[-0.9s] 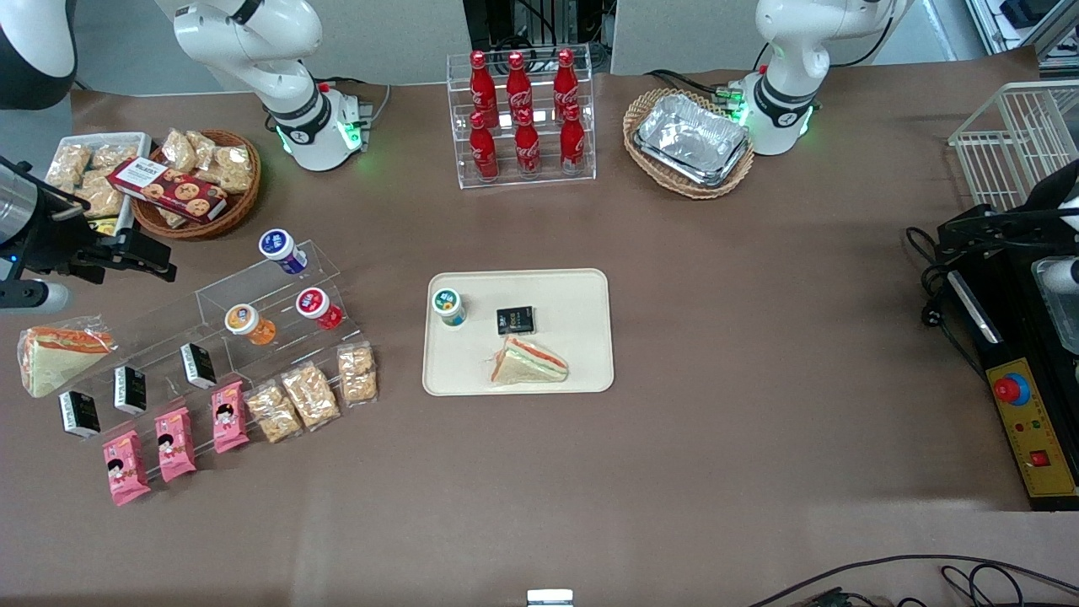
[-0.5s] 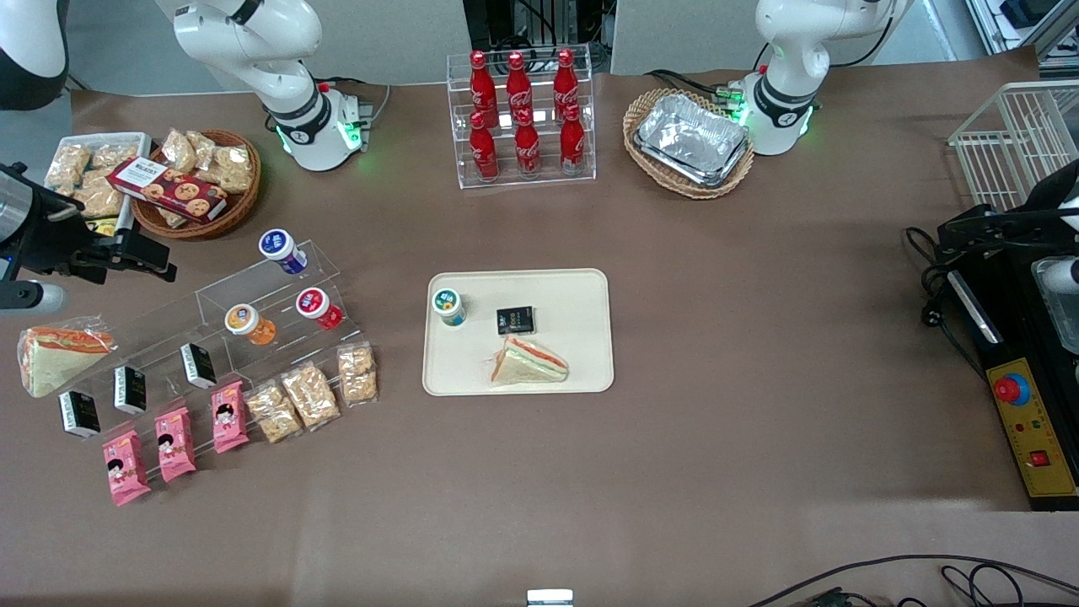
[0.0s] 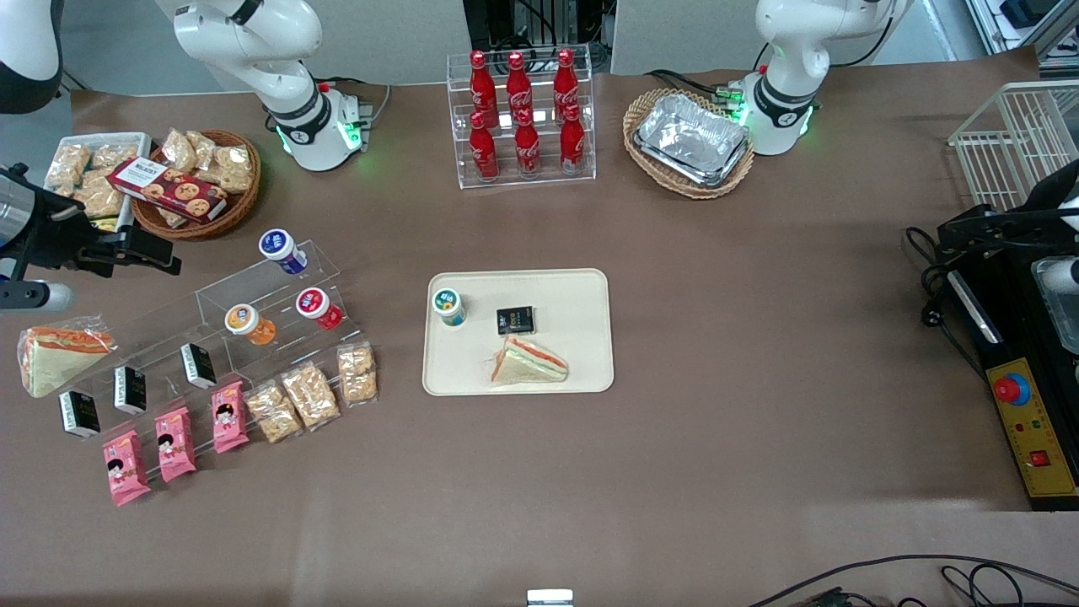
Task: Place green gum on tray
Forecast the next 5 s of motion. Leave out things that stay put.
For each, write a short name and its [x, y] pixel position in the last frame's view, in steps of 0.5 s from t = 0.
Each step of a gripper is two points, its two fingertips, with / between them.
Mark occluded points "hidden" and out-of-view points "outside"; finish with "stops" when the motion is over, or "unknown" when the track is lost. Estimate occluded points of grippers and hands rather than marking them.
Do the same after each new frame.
green gum bottle: [448, 307] [448, 307] [448, 307] [448, 307] [448, 307] [448, 307] [448, 307] [448, 307] [448, 307] [448, 307] [416, 314]
gripper: [118, 270]/[179, 268] [156, 264]/[215, 260] [247, 252]/[305, 247] [279, 258]/[335, 252] [334, 270]/[387, 262] [382, 281]/[431, 274] [414, 295]/[460, 288] [427, 295]/[471, 287] [431, 302]/[474, 295] [440, 305]/[466, 300] [406, 315]/[433, 310]

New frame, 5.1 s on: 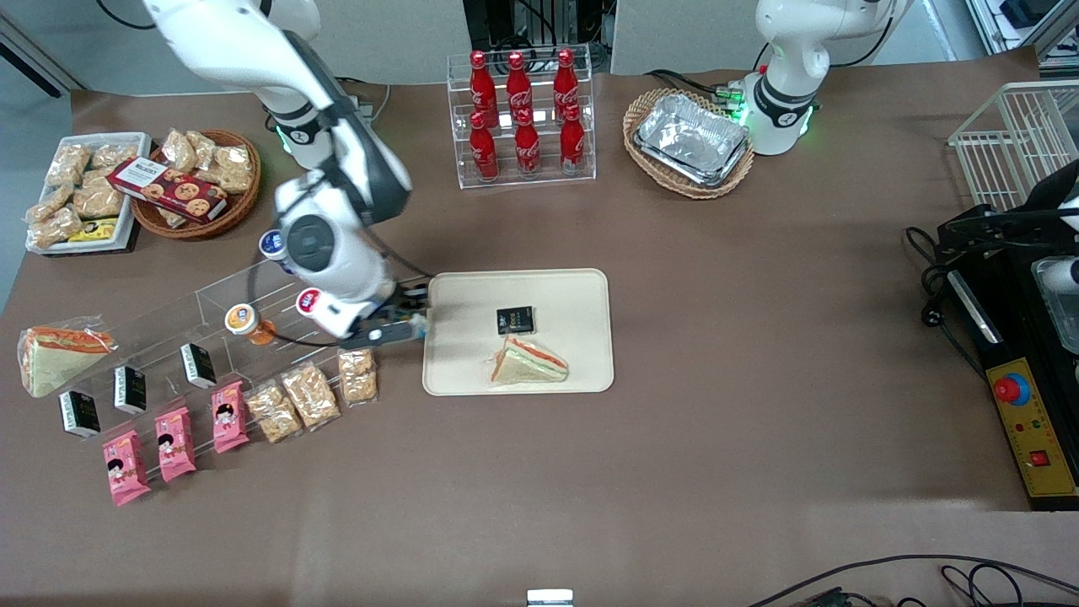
green gum bottle: [410, 315] [323, 301] [247, 289] [223, 281] [209, 274] [212, 275] stops
gripper: [389, 318]/[417, 312] [296, 304]/[327, 295] [214, 284]/[245, 274] [184, 277]/[214, 268] [183, 267]/[211, 258] [190, 271]/[218, 263] [189, 279]/[218, 272] [195, 283]/[224, 275] [184, 284]/[229, 272] [151, 287]/[200, 273] [131, 294]/[187, 280]

